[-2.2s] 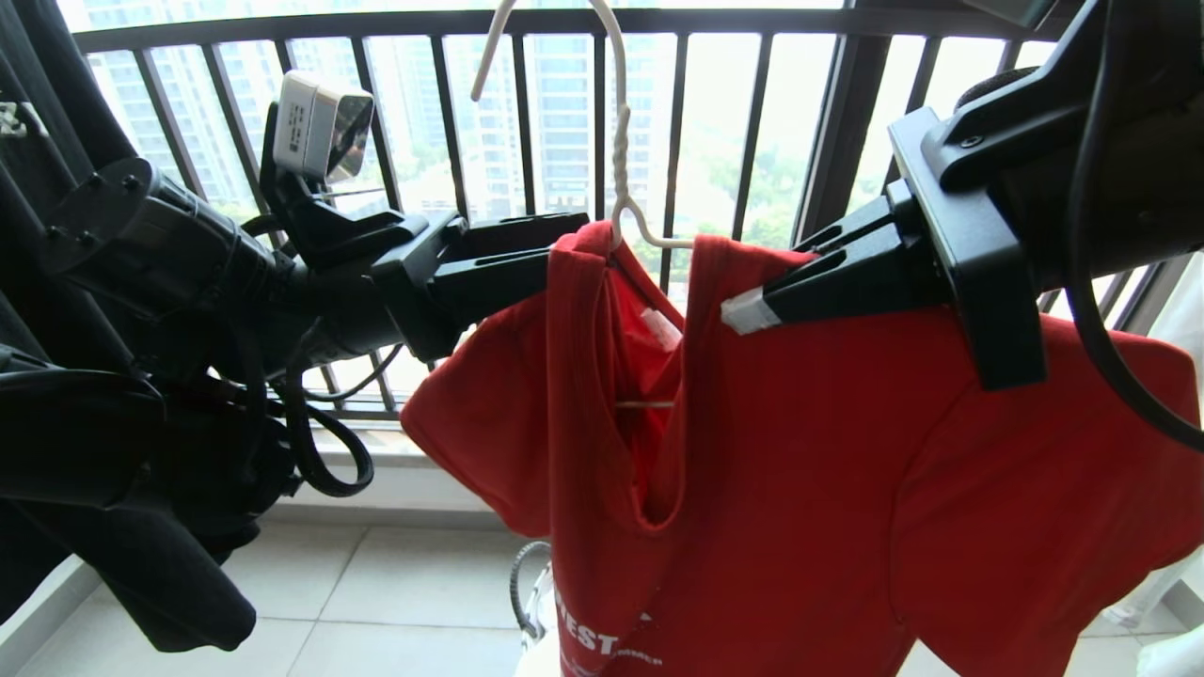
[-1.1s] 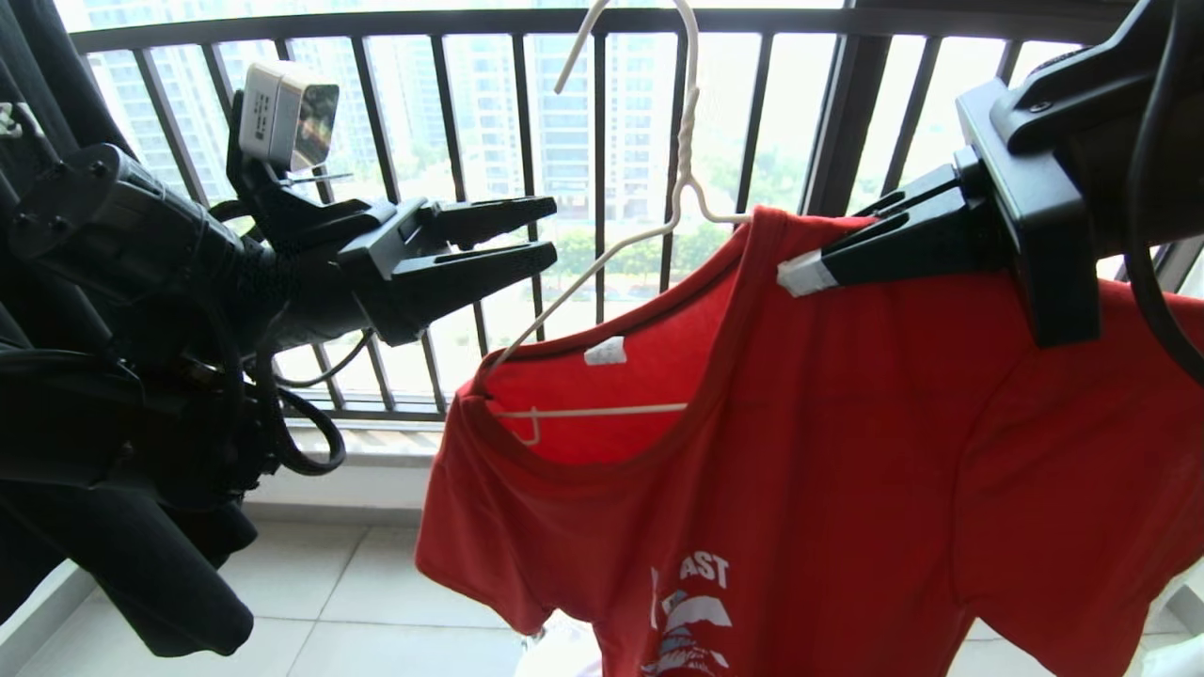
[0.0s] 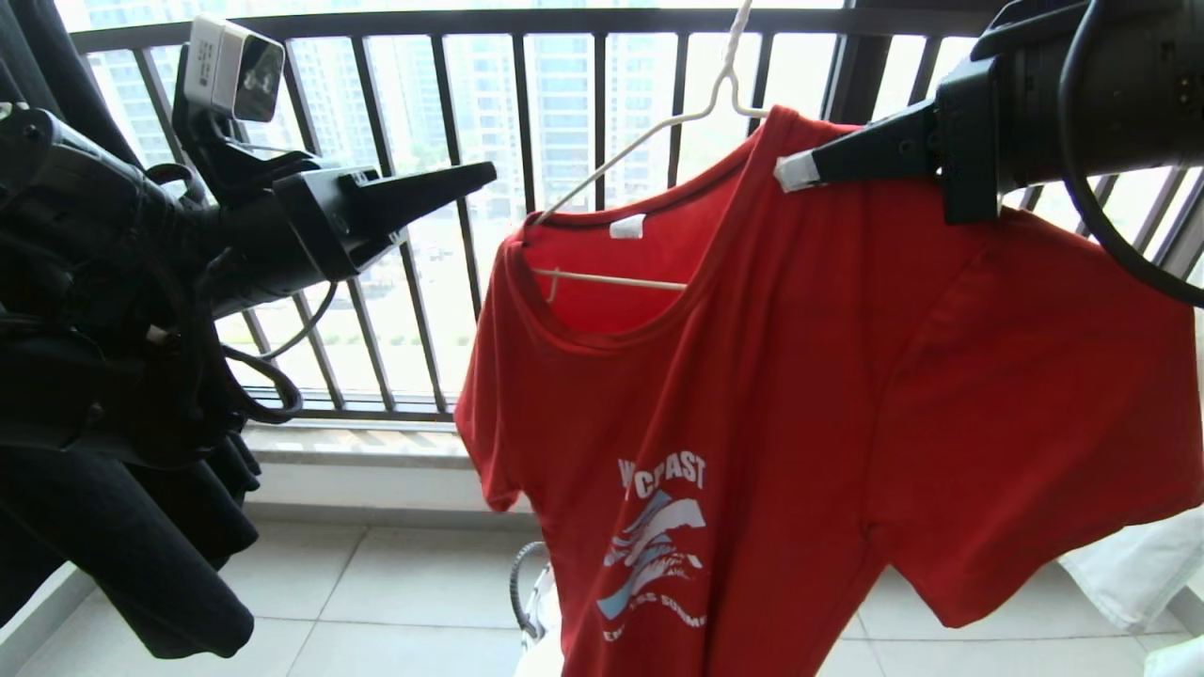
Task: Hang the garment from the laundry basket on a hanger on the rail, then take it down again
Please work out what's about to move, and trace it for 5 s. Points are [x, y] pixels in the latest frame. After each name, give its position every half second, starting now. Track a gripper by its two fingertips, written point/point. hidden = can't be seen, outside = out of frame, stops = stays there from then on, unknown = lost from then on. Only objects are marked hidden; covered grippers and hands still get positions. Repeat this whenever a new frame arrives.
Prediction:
red T-shirt: [809, 414] [844, 414] [890, 458] [937, 487] [950, 480] [959, 506] [986, 547] [1003, 576] [1016, 602] stops
white wire hanger: [752, 147] [802, 147] [867, 186] [922, 220] [944, 203] [955, 233] [1008, 294] [1049, 332] [1076, 367] [1087, 355] [1095, 348]
robot's left gripper: [489, 168]/[488, 168] [405, 203]/[404, 202] [337, 192]/[336, 190] [343, 204]/[341, 200] [378, 238]/[378, 237] [424, 341]/[427, 341] [392, 343]/[395, 343] [383, 333]/[386, 333] stops
robot's right gripper: [785, 167]/[789, 164] [824, 166]/[830, 164] [898, 215]/[903, 213] [953, 256]/[959, 254] [975, 243]/[981, 241] [989, 271]/[995, 269] [1053, 362]/[1059, 359] [1108, 392]/[1114, 388] [1137, 438]/[1142, 434] [1153, 449]/[1158, 444] [1166, 426]/[1170, 422]

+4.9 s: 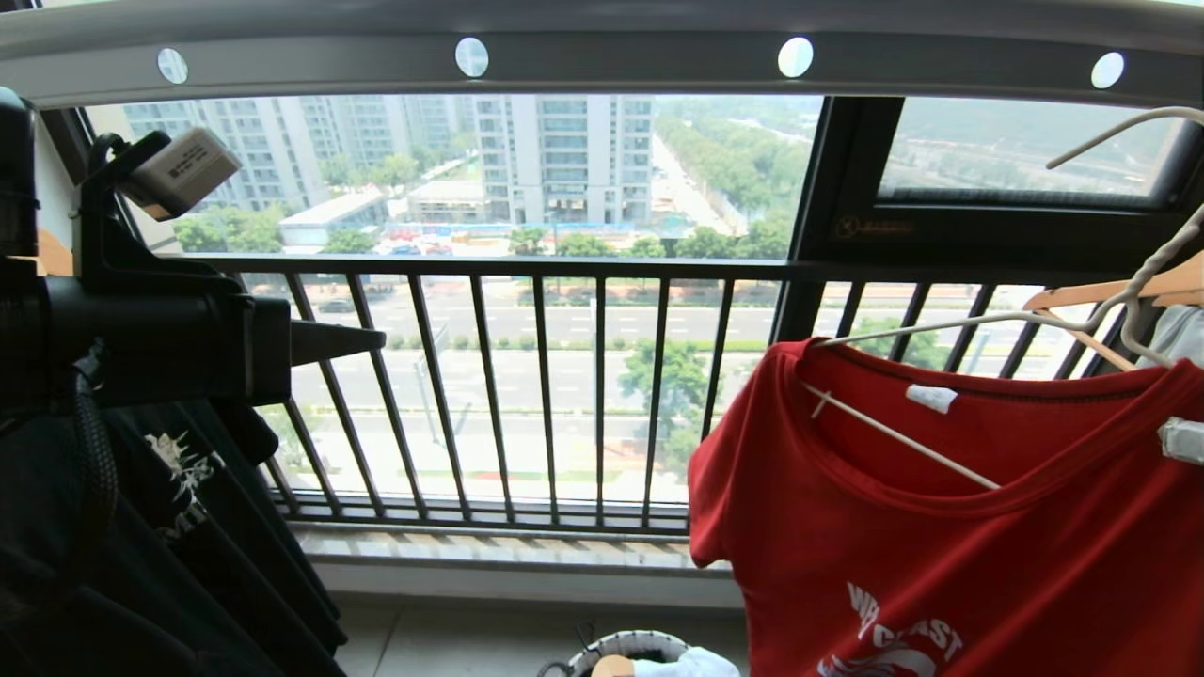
red T-shirt: [1016, 592] [1016, 592] [1002, 586] [951, 563] [900, 539] [854, 512] [851, 484] [856, 474] [840, 485] [844, 496] [846, 496]
white wire hanger: [1095, 348] [1094, 350] [1068, 344] [975, 315] [882, 286] [820, 260] [812, 229] [811, 219] [789, 238] [787, 248] [785, 248]
robot's left gripper: [381, 334]/[384, 335] [378, 332]/[381, 332] [378, 332]/[380, 332] [376, 335]/[379, 335] [378, 352]/[381, 353] [393, 350]/[396, 351] [398, 354]/[401, 355] [396, 353]/[398, 354] stops
robot's right gripper: [1163, 426]/[1168, 422] [1165, 429]/[1169, 425] [1158, 429]/[1163, 425] [1075, 391]/[1080, 388] [915, 347]/[921, 344] [842, 313]/[848, 311] [846, 266]/[853, 264] [837, 258]/[843, 257] [812, 290]/[819, 288] [805, 289]/[812, 287] [783, 297]/[849, 279]

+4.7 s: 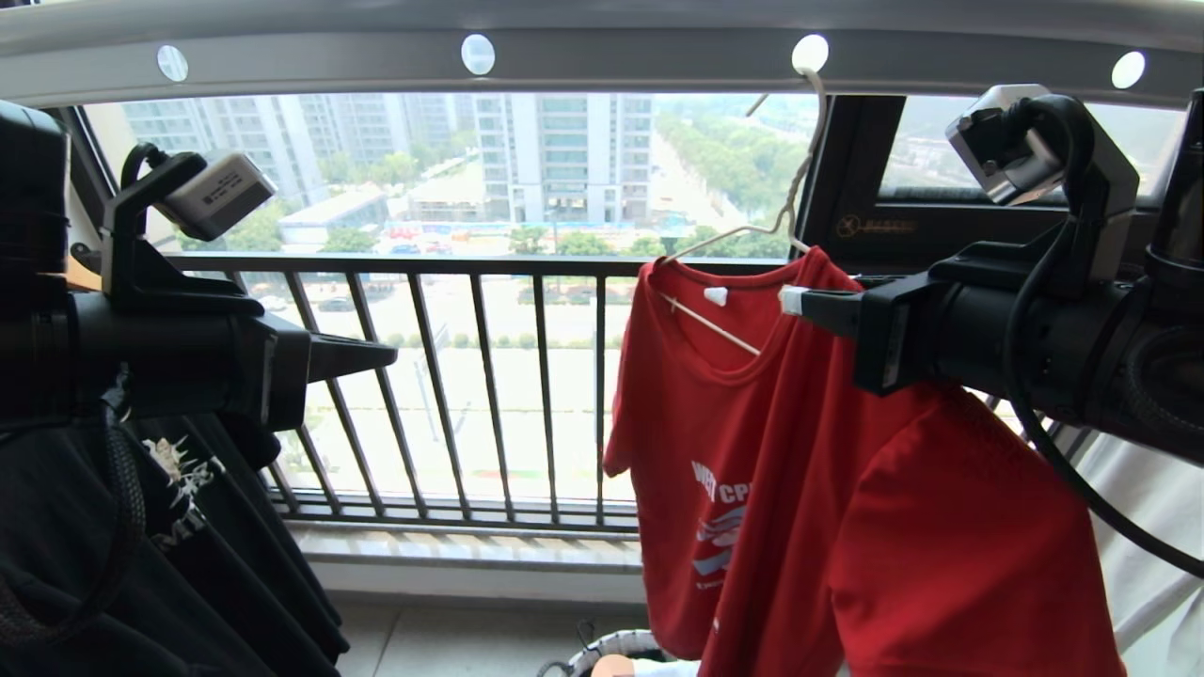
red T-shirt: [850, 498] [841, 495] [805, 485] [807, 486] [837, 496] [840, 500] [837, 498] [837, 494] [822, 501] [827, 508] [842, 513]
white wire hanger: [792, 250] [780, 247] [756, 243] [760, 241] [781, 246] [788, 250] [786, 249] [778, 247] [782, 250] [797, 256] [797, 258]
robot's left gripper: [392, 348]/[395, 349] [391, 347]/[394, 348] [399, 351]/[402, 353] [409, 360]/[412, 361] stops
robot's right gripper: [790, 294]/[828, 284] [803, 308]/[885, 283] [948, 374]/[1012, 347] [1033, 499]/[1035, 498] [1102, 595]/[1123, 548] outside/[1045, 566] [937, 597]/[953, 569] [968, 585]/[969, 582] [964, 667]/[965, 664] outside outside/[1005, 628]

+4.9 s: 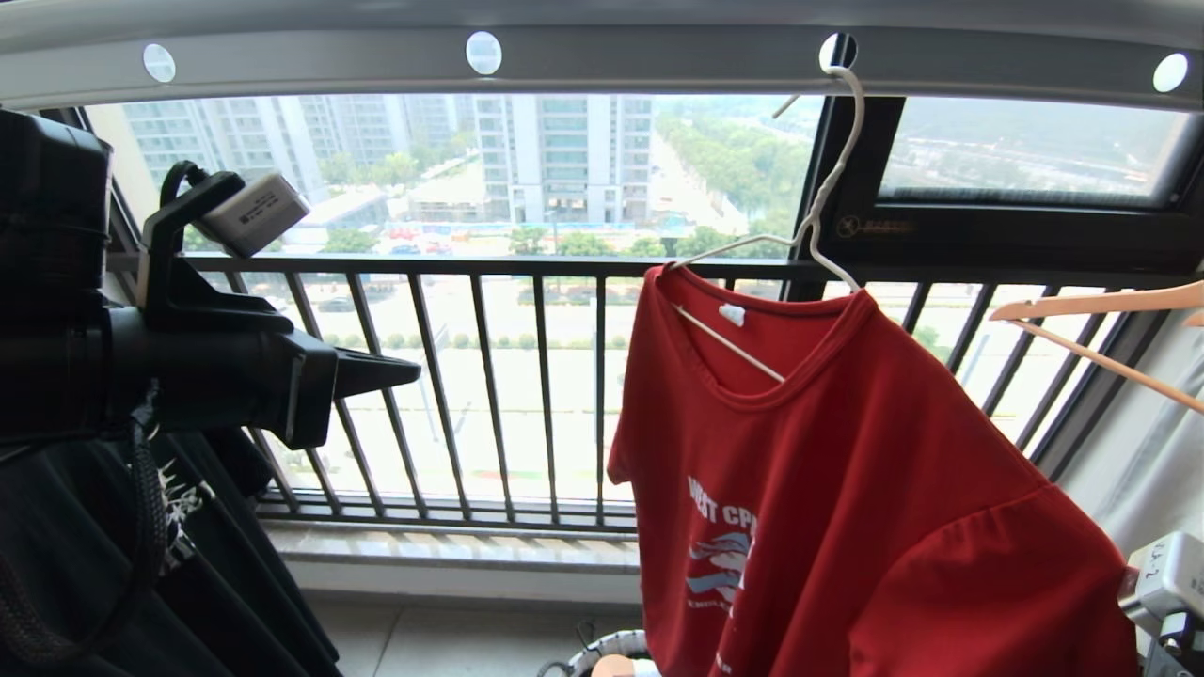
red T-shirt: [850, 517] [820, 502] [763, 479] [761, 482] [793, 499] [794, 508] [749, 505] [710, 494] [674, 470] [691, 479] [721, 497]
white wire hanger: [805, 261] [776, 248] [736, 232] [744, 236] [777, 250] [797, 258] [783, 254] [756, 245] [724, 231] [735, 240] [767, 250]
robot's left gripper: [416, 365]/[418, 366] [416, 365]/[418, 366] [416, 367]/[418, 369] [429, 371]/[431, 372] [438, 370]/[441, 371] [463, 389]/[466, 390] [476, 401]/[478, 403] [489, 404]/[491, 406] [621, 427]/[624, 428] [654, 437]/[658, 438] [670, 451]/[673, 453]
robot's right gripper: outside/[985, 640] outside/[1092, 586] [1160, 593]/[1189, 496] [1108, 448]/[1109, 446] [1011, 339]/[1012, 337] [972, 302]/[974, 300] [915, 330]/[917, 327] [776, 324]/[778, 321] [747, 304]/[749, 301] [780, 230]/[782, 229] [774, 214]/[777, 213]

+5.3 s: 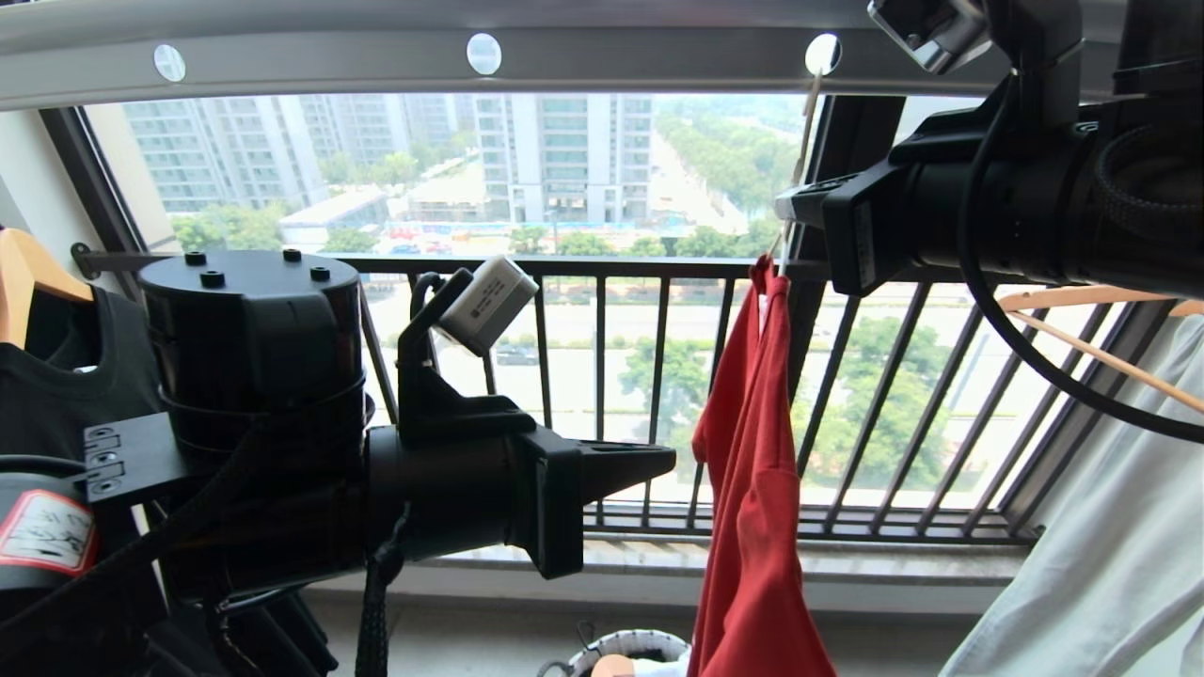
red T-shirt: [754, 504] [738, 502] [726, 501] [740, 503] [753, 506] [762, 508] [764, 510] [797, 505] [823, 515] [838, 523] [845, 523]
white wire hanger: [785, 256] [772, 250] [762, 245] [765, 247] [767, 250] [781, 253] [834, 256] stops
robot's left gripper: [674, 455]/[677, 456] [673, 455]/[677, 457] [673, 455]/[677, 456] [725, 435]/[729, 436] [742, 463]/[746, 465] [680, 409]/[684, 411] [662, 369]/[667, 370] [676, 388]/[680, 389] [686, 393]/[690, 393] [726, 326]/[730, 326] [719, 339]/[722, 339]
robot's right gripper: [784, 202]/[789, 199] [778, 212]/[847, 174] [767, 196]/[866, 144] [730, 205]/[835, 149] [709, 201]/[816, 146] [732, 210]/[806, 171] [789, 194]/[797, 190] [799, 187]/[807, 183] [770, 208]/[777, 204] [763, 203]/[770, 199] [761, 205]/[767, 201]

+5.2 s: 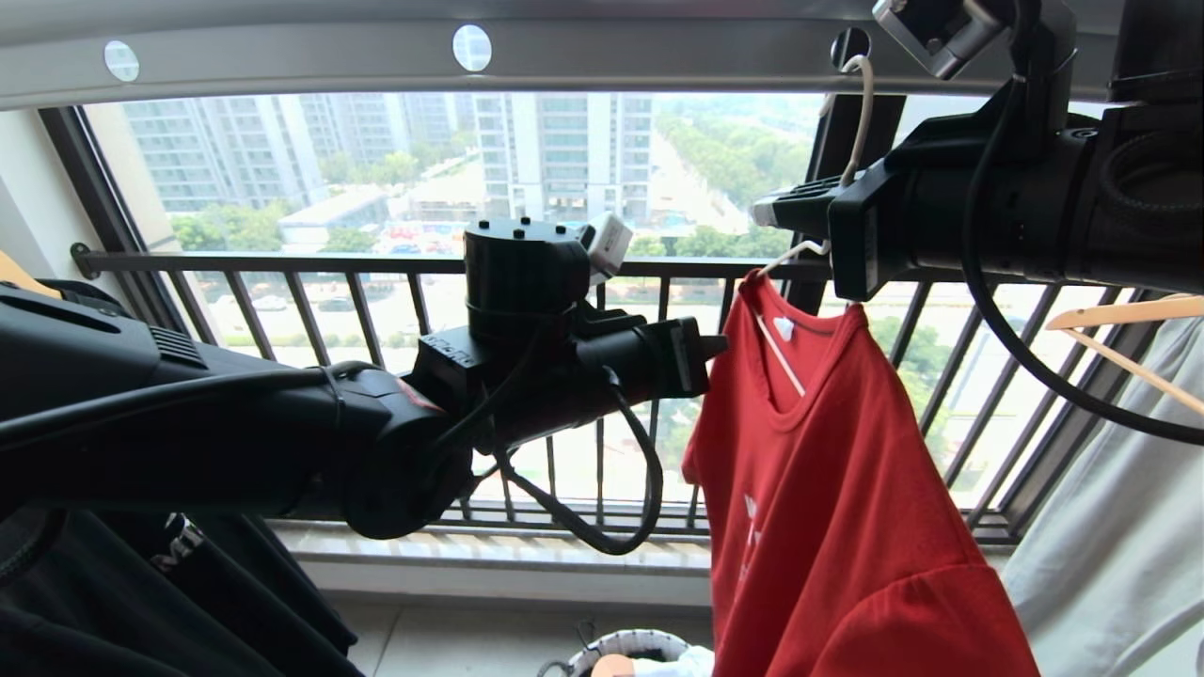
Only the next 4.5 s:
robot's left gripper: [714, 340]/[729, 338] [702, 329]/[764, 314] [679, 313]/[756, 301] [662, 319]/[743, 313] [659, 316]/[744, 309] [664, 291]/[753, 280] [670, 286]/[758, 277] [673, 292]/[759, 289] [667, 295]/[752, 295] [687, 295]/[727, 294]

